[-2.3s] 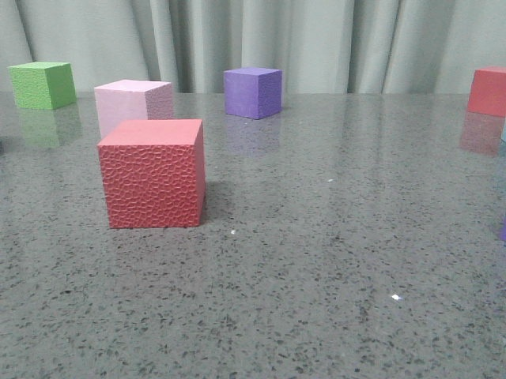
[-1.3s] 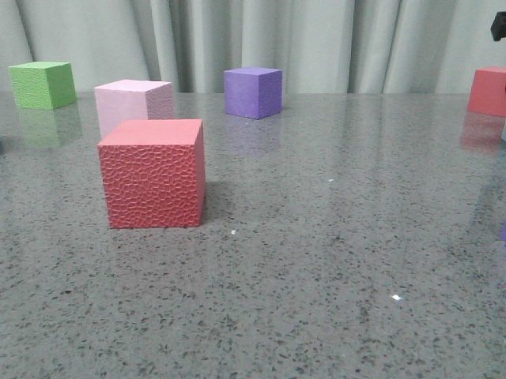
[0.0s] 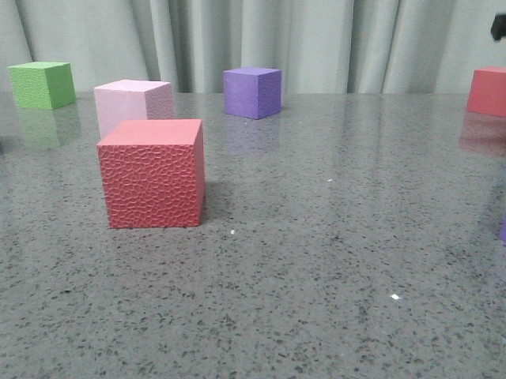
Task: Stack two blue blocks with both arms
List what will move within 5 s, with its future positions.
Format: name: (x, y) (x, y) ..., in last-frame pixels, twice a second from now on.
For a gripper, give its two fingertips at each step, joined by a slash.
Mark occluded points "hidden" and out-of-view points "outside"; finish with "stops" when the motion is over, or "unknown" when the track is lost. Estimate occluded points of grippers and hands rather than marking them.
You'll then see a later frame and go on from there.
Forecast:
light blue block: hidden (460, 43) (359, 74) (311, 100) (300, 120) stops
robot's right gripper: outside (426, 44)/(477, 45) (316, 68)/(360, 73) (278, 115)/(321, 119) (274, 114)/(324, 119) (273, 110)/(327, 116) (306, 13)/(366, 20) outside outside outside outside

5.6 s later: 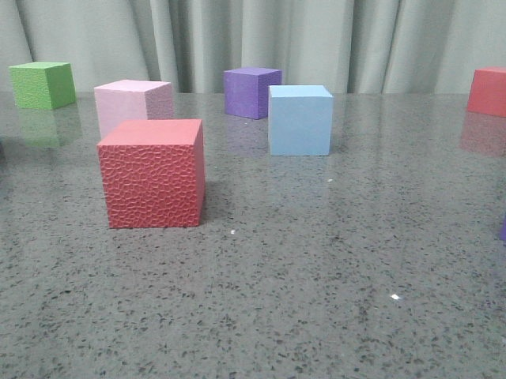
light blue block: hidden hidden hidden hidden hidden hidden (1, 133) (2, 130) (2, 103) (57, 0) (129, 3)

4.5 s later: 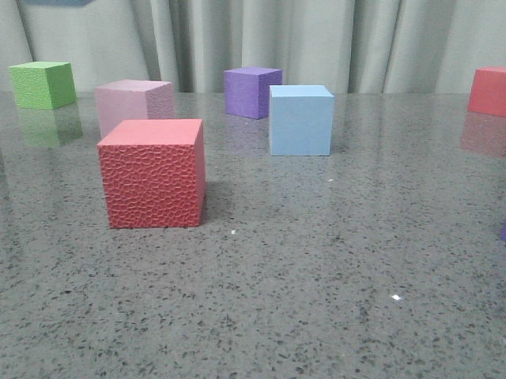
light blue block: (57, 0) (129, 3) (200, 5) (272, 8) (287, 27) (298, 42) (304, 47) (306, 47) (302, 49) stops
robot's left gripper: outside outside outside outside outside (276, 15)/(289, 27) (286, 12)/(295, 26) (287, 12)/(293, 28) (284, 14)/(288, 31) stops

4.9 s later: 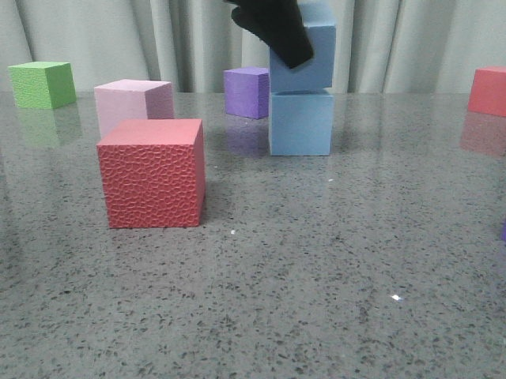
light blue block: (302, 48) (301, 49) (301, 56) (300, 59) stops
robot's left gripper: (285, 11)/(289, 30) (285, 12)/(289, 31) (285, 9)/(289, 32) outside/(295, 26) outside/(297, 3) outside outside outside outside outside outside

